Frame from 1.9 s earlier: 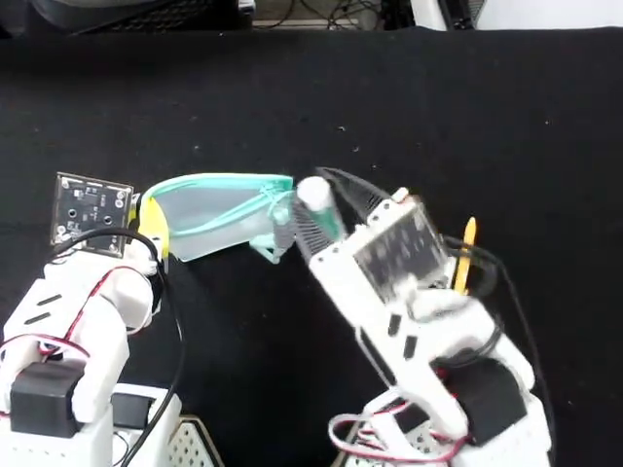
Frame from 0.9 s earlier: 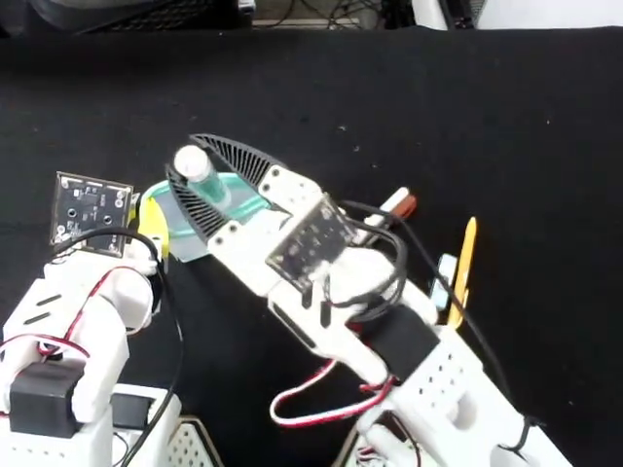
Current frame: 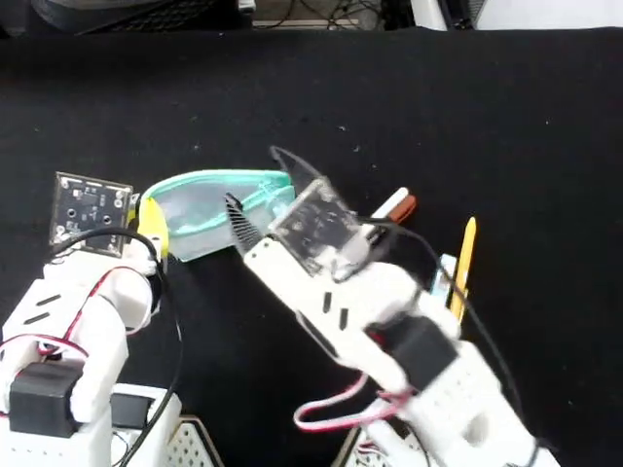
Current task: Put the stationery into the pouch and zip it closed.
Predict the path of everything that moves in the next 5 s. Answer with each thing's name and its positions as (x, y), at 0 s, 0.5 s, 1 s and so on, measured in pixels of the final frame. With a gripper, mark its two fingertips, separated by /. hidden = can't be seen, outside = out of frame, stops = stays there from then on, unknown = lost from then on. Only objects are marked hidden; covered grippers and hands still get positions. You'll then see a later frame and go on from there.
black marker with red-brown caps: (371, 238) (371, 238) (371, 238) (372, 238) (384, 245) (384, 276) (384, 307) (384, 307) (385, 302) (382, 269) (378, 229)
right gripper: (227, 195)/(272, 147) (360, 185)/(414, 173) (375, 219)/(424, 206) (375, 232)/(416, 226) (382, 238)/(404, 235) (378, 252)/(400, 248) (374, 265)/(396, 260) (368, 253)/(395, 245) (367, 248)/(386, 242) (363, 224)/(382, 218) (358, 196)/(380, 187)

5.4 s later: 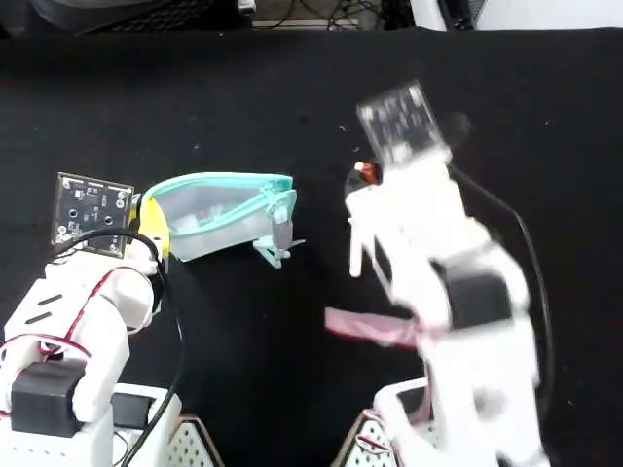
black marker with red-brown caps: (375, 197) (286, 183) (220, 165) (205, 178) (214, 213) stops
white pen: (357, 220) (357, 220) (357, 220) (357, 220) (357, 220) (357, 220) (357, 220) (358, 226) (360, 244) (367, 272) (365, 267)
right gripper: (354, 173)/(378, 162) (260, 169)/(282, 146) (187, 146)/(207, 121) (184, 168)/(207, 135) (217, 228)/(247, 181) (359, 170)/(407, 145) (352, 224)/(397, 209) (352, 230)/(382, 220) (352, 243)/(370, 237) (351, 257)/(373, 249) (339, 242)/(368, 230)

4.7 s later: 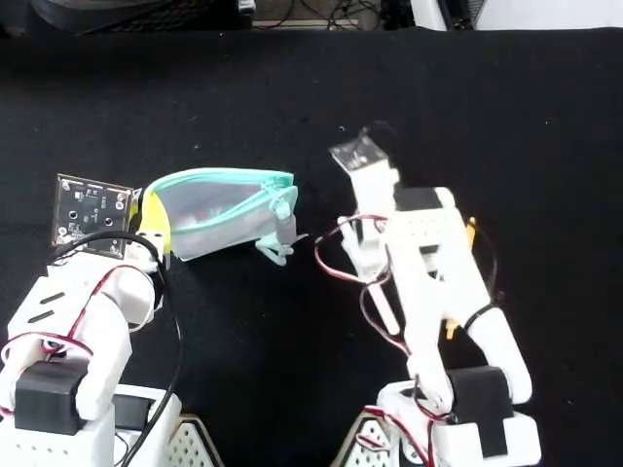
white pen: (369, 275) (362, 261) (358, 248) (352, 234) (346, 219) (275, 197) (210, 182) (236, 192) (214, 215) (207, 221) (207, 221)
right gripper: (350, 256)/(376, 246) (332, 233)/(362, 220) (337, 227)/(357, 218) (332, 219)/(351, 208) (321, 209)/(343, 193) (247, 192)/(268, 169) (178, 172)/(193, 148) (223, 179)/(237, 159) (239, 210)/(273, 164) (252, 197)/(296, 147) (295, 171)/(343, 144)

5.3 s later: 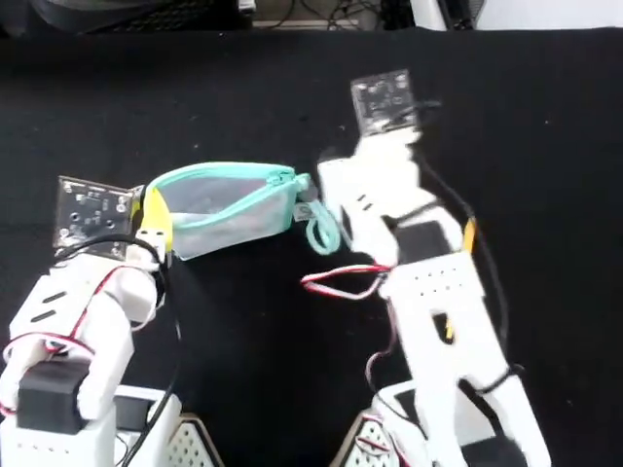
translucent pouch with teal zipper: (224, 207) (212, 206) (221, 203) (220, 201) (215, 193) (211, 185) (212, 181) (213, 177) (210, 183) (205, 190) (218, 182)
green and white glue stick: (206, 222) (206, 226) (206, 229) (202, 232) (195, 237) (189, 240) (189, 236) (189, 232) (197, 238) (204, 248) (210, 238)
black marker with red-brown caps: (220, 214) (220, 218) (222, 216) (218, 214) (211, 211) (206, 208) (207, 205) (208, 201) (209, 211) (208, 224) (219, 210)
white pen: (207, 221) (198, 222) (206, 217) (205, 210) (199, 196) (193, 185) (192, 185) (191, 185) (192, 197) (193, 212) (202, 202)
left gripper: (145, 188)/(154, 189) (127, 182)/(135, 183) (145, 184)/(154, 186) (150, 173)/(159, 175) (154, 150)/(163, 152) (158, 132)/(167, 134) (158, 131)/(167, 133) (158, 131)/(167, 133) (147, 136)/(156, 138) (135, 141)/(144, 143) (151, 130)/(161, 132)
right gripper: (325, 156)/(375, 144) (291, 165)/(306, 160) (304, 166)/(332, 155) (323, 186)/(356, 174) (338, 210)/(365, 201) (350, 229)/(373, 222) stops

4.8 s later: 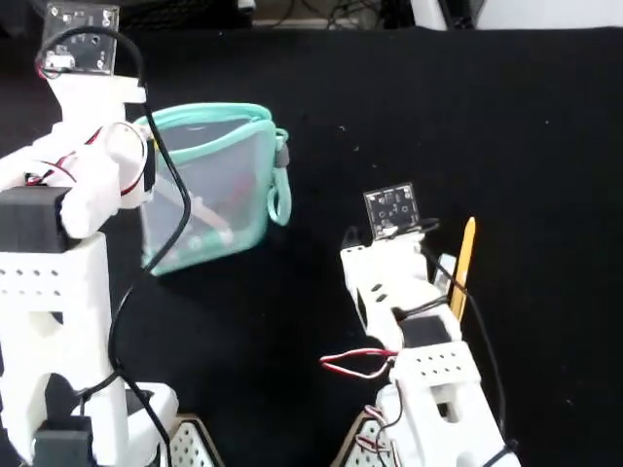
translucent pouch with teal zipper: (206, 186) (237, 175) (203, 198) (203, 202) (203, 208) stops
green and white glue stick: (198, 243) (229, 231) (206, 255) stops
black marker with red-brown caps: (207, 216) (237, 200) (209, 231) (209, 234) stops
white pen: (191, 206) (220, 196) (194, 226) (193, 230) (192, 235) stops
yellow pen: (462, 276) (462, 276) (462, 276) (462, 276) hidden hidden hidden (462, 267) (466, 259) (470, 252) (478, 239)
left gripper: (142, 136)/(151, 138) (165, 122)/(175, 124) (132, 149)/(141, 151) (128, 160)/(137, 162) (120, 163)/(128, 165) stops
right gripper: (350, 229)/(373, 222) (350, 229)/(373, 222) (352, 229)/(375, 222) (367, 229)/(396, 220) (415, 221)/(455, 211) (433, 224)/(469, 220) (452, 228)/(482, 229) (463, 227)/(488, 231) (465, 222)/(486, 226) (470, 219)/(486, 223) (474, 217)/(489, 220)

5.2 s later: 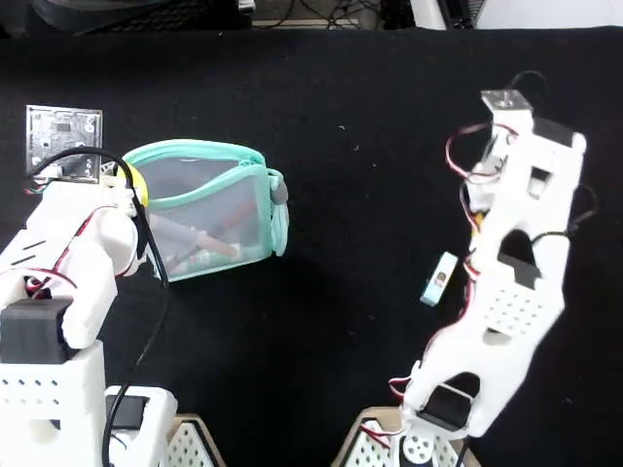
yellow pen: (481, 233) (482, 250) (482, 250) (489, 245) (435, 204) (374, 163) (288, 124) (227, 113) (212, 142) (227, 203) (219, 241)
right gripper: (475, 216)/(490, 219) (473, 238)/(493, 242) (475, 239)/(492, 243) (482, 236)/(497, 240) (432, 169)/(451, 165) (374, 109)/(397, 98) (287, 80)/(315, 61) (220, 70)/(247, 51) (198, 100)/(220, 85) (218, 160)/(243, 136) (223, 183)/(258, 145)

